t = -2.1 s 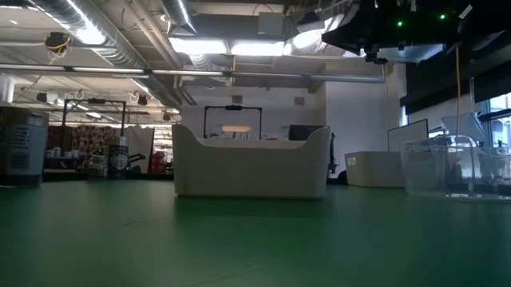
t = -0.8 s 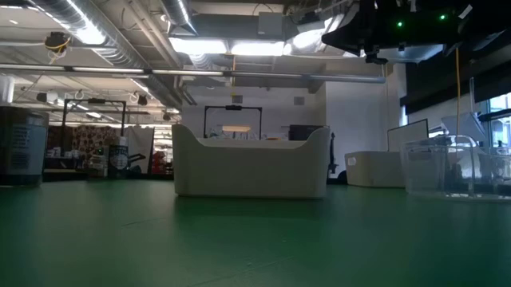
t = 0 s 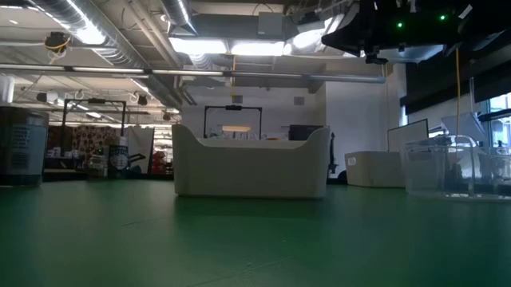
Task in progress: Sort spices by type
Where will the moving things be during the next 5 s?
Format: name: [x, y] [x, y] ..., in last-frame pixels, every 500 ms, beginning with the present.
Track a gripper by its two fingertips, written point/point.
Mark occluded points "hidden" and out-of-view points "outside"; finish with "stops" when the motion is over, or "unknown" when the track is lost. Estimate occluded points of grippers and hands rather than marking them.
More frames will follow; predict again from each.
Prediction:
small dark spice jar with yellow lid: hidden hidden hidden hidden [57, 89] [175, 80] [218, 83] [224, 114] [238, 133] [232, 157] [229, 160]
robot's left gripper: outside outside outside outside [74, 71]/[76, 55] [200, 55]/[208, 43] [213, 81]/[221, 77] [217, 108]/[225, 107] [233, 122]/[241, 121] [229, 144]/[238, 144] [226, 146]/[239, 147]
robot's right gripper: [321, 41]/[322, 42] [321, 41]/[322, 42] [321, 41]/[322, 42] [321, 43]/[322, 45] [321, 42]/[322, 43] [321, 54]/[322, 55] [321, 43]/[322, 44] stops

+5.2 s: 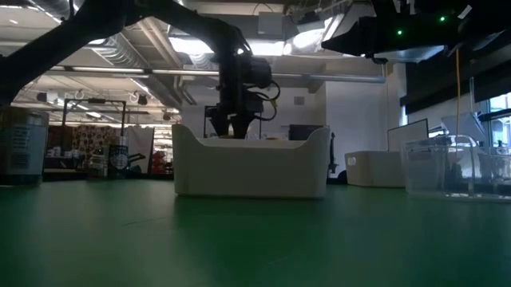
robot's left gripper: [225, 146]/[239, 147] [219, 114]/[233, 113] [192, 77]/[204, 72] [133, 61]/[142, 54] [116, 66]/[126, 59] [90, 79]/[101, 76] [58, 94]/[60, 93] [53, 97]/[54, 98] [23, 119]/[8, 127] [31, 126]/[16, 133] [26, 127]/[17, 131]

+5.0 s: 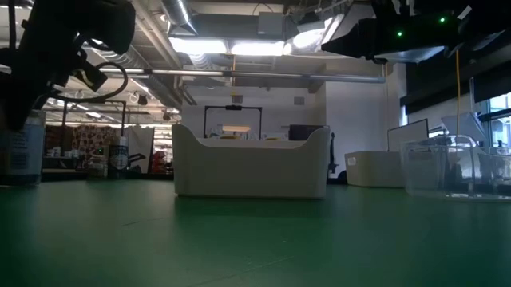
gold-lidded spice jar with white label: [18, 146] [53, 127] [114, 101] [184, 79] [218, 93] [221, 132] [222, 149] stops
robot's left gripper: [26, 127]/[17, 131] [48, 117]/[44, 118] [117, 85]/[118, 77] [181, 71]/[182, 61] [213, 80]/[214, 72] [219, 118]/[220, 117] [222, 129]/[222, 130] [217, 120]/[218, 120] [180, 72]/[177, 63] [134, 49]/[129, 35] [47, 21]/outside

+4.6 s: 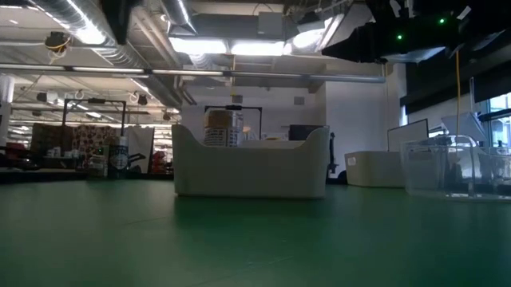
robot's left gripper: [122, 45]/[117, 29] [31, 14]/outside outside outside outside outside outside outside outside outside outside
robot's right gripper: [321, 53]/[322, 53] [321, 54]/[322, 54] [321, 54]/[322, 54] [322, 59]/[322, 59] [322, 66]/[323, 66] stops

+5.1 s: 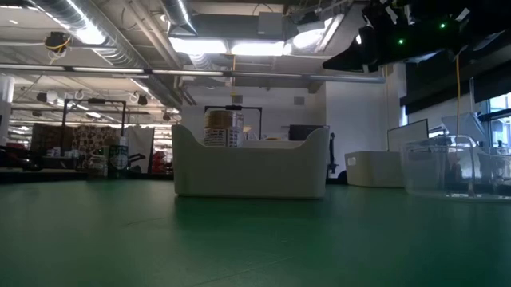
gold-lidded garlic powder jar with dark label: hidden hidden [2, 54] [57, 46] [101, 112] [109, 139] [106, 138] stops
robot's left gripper: outside outside outside [90, 88]/[89, 63] [130, 143]/[135, 129] [132, 168]/[138, 165] [116, 142]/[113, 120] [138, 88]/[136, 45] [157, 44]/outside [144, 76]/[133, 44] [131, 94]/[120, 68]
robot's right gripper: [322, 66]/[323, 67] [322, 64]/[323, 65] [320, 58]/[321, 59] [319, 54]/[320, 56] [319, 52]/[319, 54] [319, 52]/[319, 54] [315, 57]/[316, 58] stops

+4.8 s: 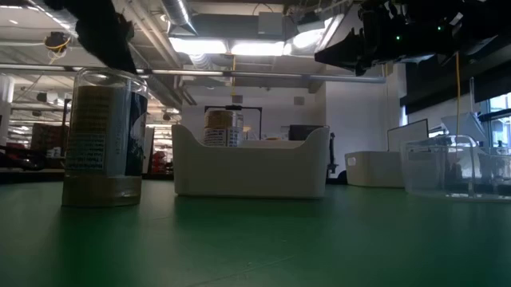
gold-lidded garlic powder jar with dark label: [105, 138] [105, 138] [106, 140] [119, 96] [137, 22] [148, 2] hidden hidden hidden hidden hidden
robot's left gripper: [138, 83]/[127, 55] [133, 94]/[123, 67] [128, 135]/[118, 127] [131, 132]/[121, 123] [142, 10]/outside outside outside outside outside outside outside
robot's right gripper: [314, 58]/[314, 59] [314, 58]/[314, 59] [314, 58]/[314, 59] [314, 58]/[314, 59] outside/[319, 2] outside outside outside outside outside outside

